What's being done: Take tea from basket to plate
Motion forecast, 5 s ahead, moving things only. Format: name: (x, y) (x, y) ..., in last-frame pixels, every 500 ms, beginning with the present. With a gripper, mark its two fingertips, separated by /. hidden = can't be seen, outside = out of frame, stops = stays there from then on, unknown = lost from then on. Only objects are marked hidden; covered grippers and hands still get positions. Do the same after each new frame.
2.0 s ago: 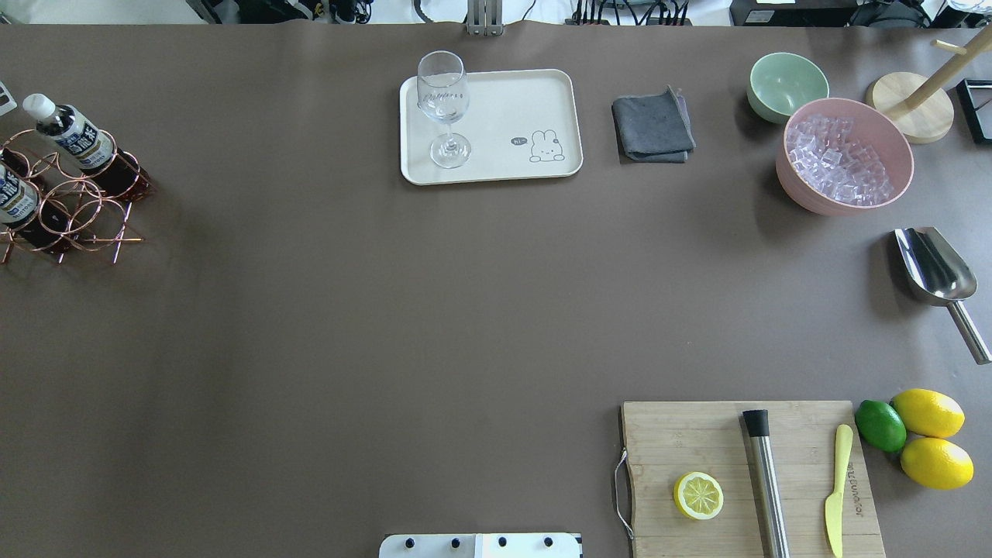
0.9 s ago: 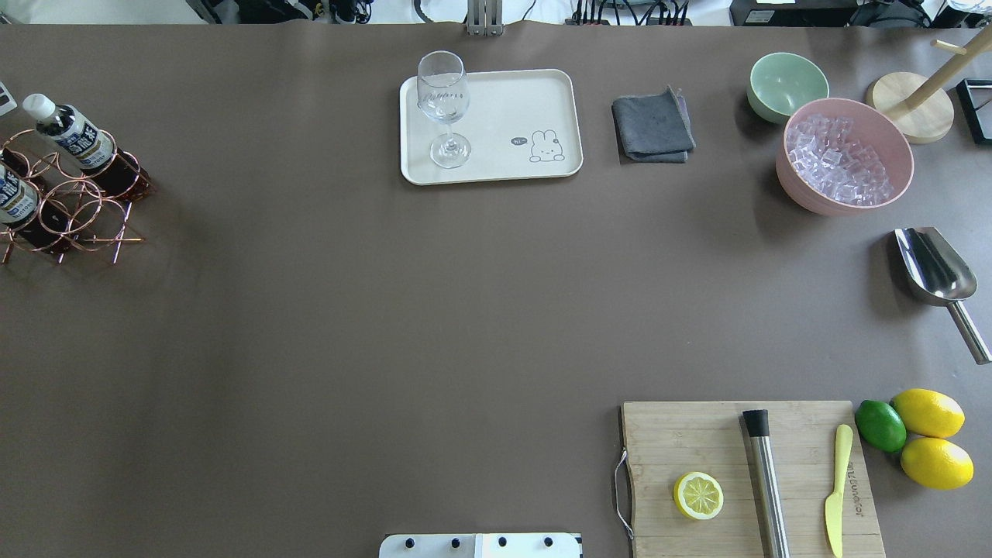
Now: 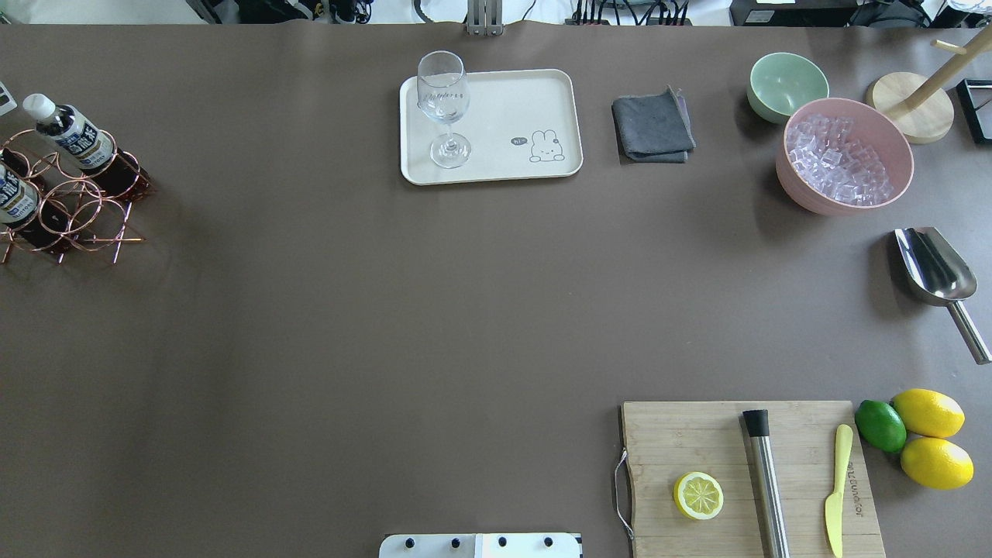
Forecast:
copper wire basket: (47, 194) (47, 194) (47, 194) (47, 194) (47, 194) (47, 194) (47, 194) (48, 194) (53, 194) (63, 197) (87, 192)
tea bottle with white cap: (90, 150) (90, 150) (90, 150) (90, 150) (90, 150) (90, 150) (90, 150) (91, 150) (96, 150) (114, 155) (153, 152)
tea bottle with white cap: (20, 203) (20, 203) (20, 203) (20, 203) (20, 203) (20, 203) (20, 203) (21, 203) (24, 205) (32, 208) (63, 201)
tea bottle with white cap: (3, 158) (3, 158) (3, 158) (3, 158) (3, 158) (3, 158) (3, 158) (3, 159) (4, 161) (8, 159) (32, 139)

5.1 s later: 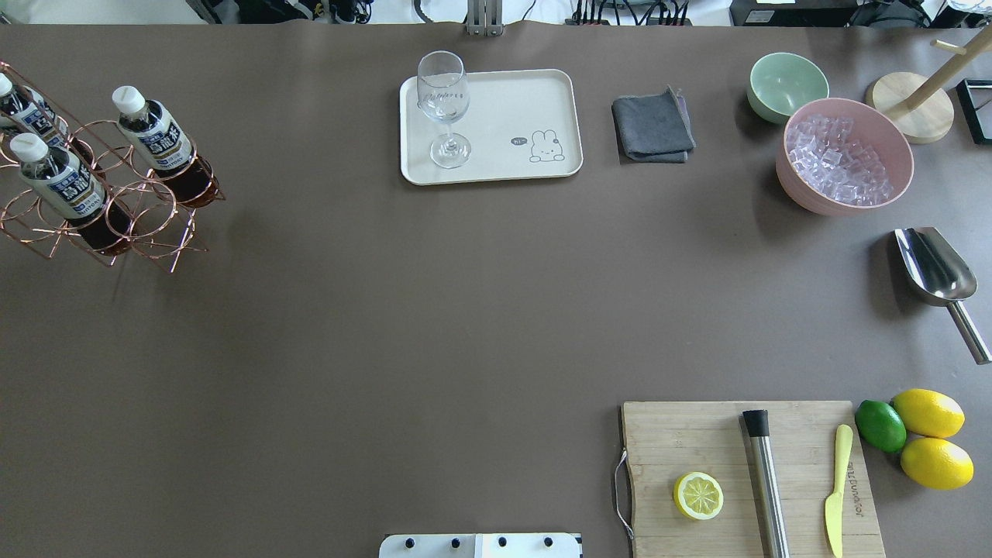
copper wire basket: (96, 189) (146, 195) (268, 230) (307, 253) (393, 278) (411, 287) (415, 292) stops
tea bottle with white cap: (169, 149) (228, 157) (345, 186) (382, 204) (462, 229) (481, 241) (483, 246) (485, 251) stops
tea bottle with white cap: (76, 197) (136, 207) (262, 243) (303, 264) (392, 294) (410, 301) (414, 305) (418, 309) stops
tea bottle with white cap: (43, 130) (96, 142) (211, 176) (244, 201) (332, 241) (354, 249) (355, 255) (356, 261) (357, 268) stops
robot's left gripper: outside (46, 53)/(43, 71) (174, 98)/(173, 118) (274, 140)/(276, 160) (357, 185)/(360, 205) (377, 194)/(379, 214) (407, 219)/(409, 237) (402, 223)/(403, 242) (379, 230)/(381, 249) (373, 233)/(375, 252) (370, 236)/(371, 255)
robot's right gripper: outside (966, 187)/outside (853, 184)/(899, 171) (784, 188)/(824, 165) (680, 212)/(714, 179) (635, 211)/(667, 166) (562, 187)/(598, 139) (536, 177)/(574, 129) (503, 210)/(543, 161) (485, 232)/(526, 182) (467, 254)/(509, 202)

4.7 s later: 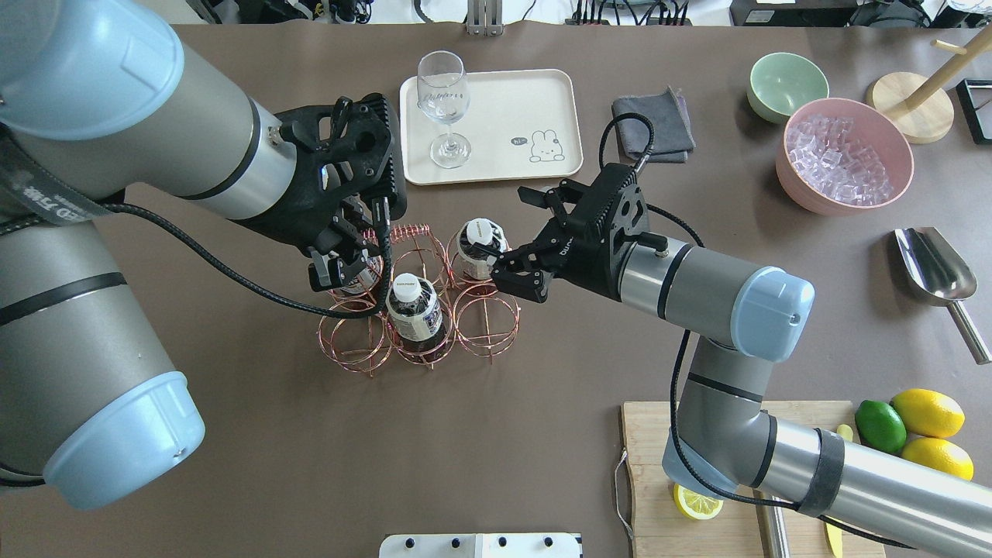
tea bottle with white cap: (482, 254) (482, 254) (482, 254) (482, 254) (482, 254) (482, 242) (482, 225) (482, 207) (478, 198) (512, 160) (563, 110)
robot's right gripper: (477, 247)/(518, 196) (464, 256)/(506, 203) (459, 257)/(501, 205) (460, 241)/(486, 208) (459, 238)/(483, 208) (459, 229)/(474, 210) (454, 214)/(470, 196) (467, 166)/(484, 146) (458, 148)/(477, 128) (482, 114)/(502, 95) (562, 50)/(583, 35)

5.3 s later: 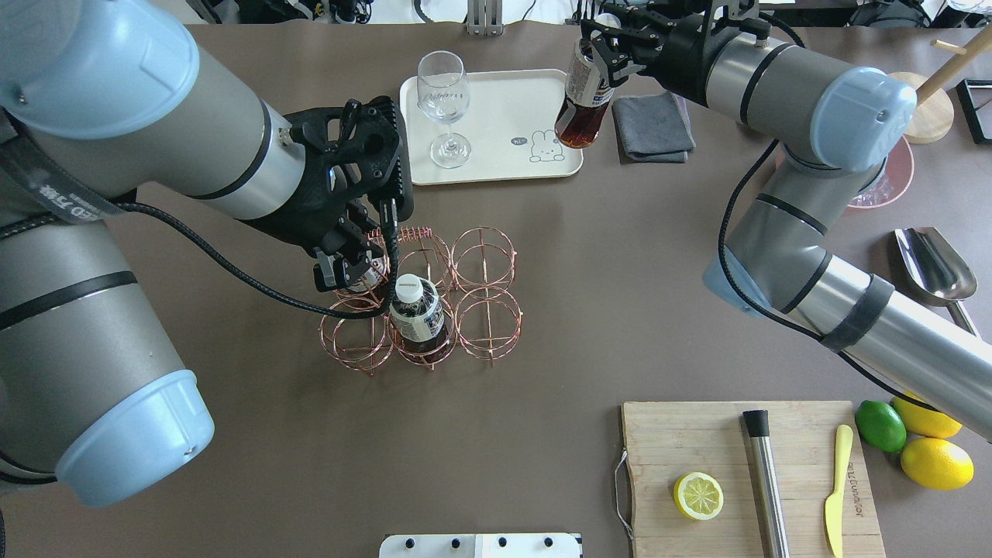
copper wire basket: (420, 299) (411, 291) (399, 281) (287, 240) (186, 208) (113, 181) (70, 169) (47, 170) (60, 176) (63, 181) (65, 185)
tea bottle with white cap: (589, 87) (570, 75) (545, 60) (538, 75) (534, 87) stops
tea bottle with white cap: (419, 313) (408, 308) (394, 300) (278, 258) (170, 225) (84, 196) (35, 183) (13, 186) (22, 183) (25, 187) (27, 191)
tea bottle with white cap: (360, 270) (348, 261) (331, 248) (219, 201) (120, 165) (45, 140) hidden hidden (5, 141) stops
robot's left gripper: (374, 237)/(375, 255) (355, 213)/(357, 232) (319, 173)/(322, 193) (191, 118)/(192, 137) (39, 85)/(38, 104) outside outside outside outside outside outside
robot's right gripper: (585, 26)/(604, 12) (558, 6)/outside outside (533, 23)/(551, 13) (526, 34)/(545, 24) (513, 43)/(560, 19) (506, 41)/(558, 13) (605, 59)/(659, 32) (734, 80)/(790, 58) (883, 126)/(947, 110) outside

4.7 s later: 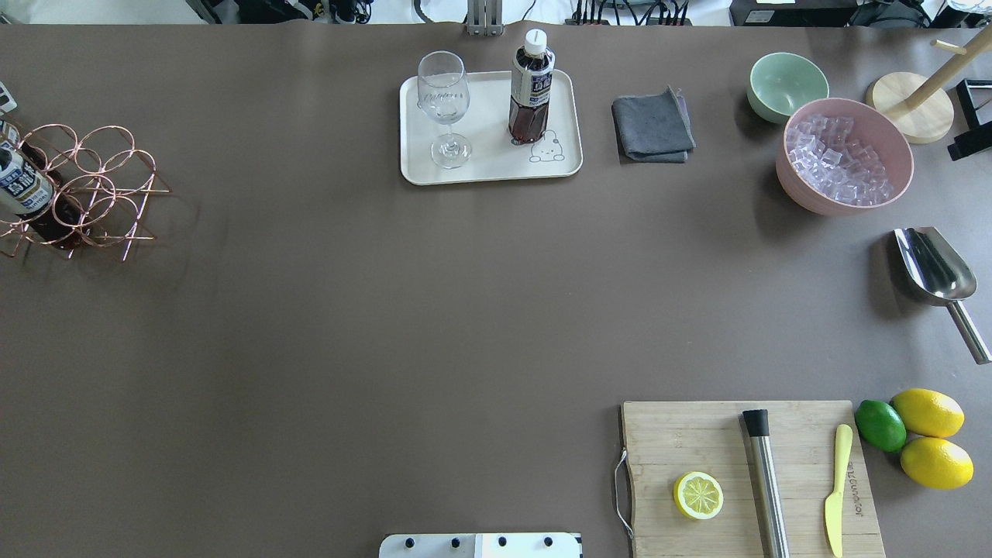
robot's right gripper: (964, 153)/outside outside outside outside outside outside outside outside outside outside outside

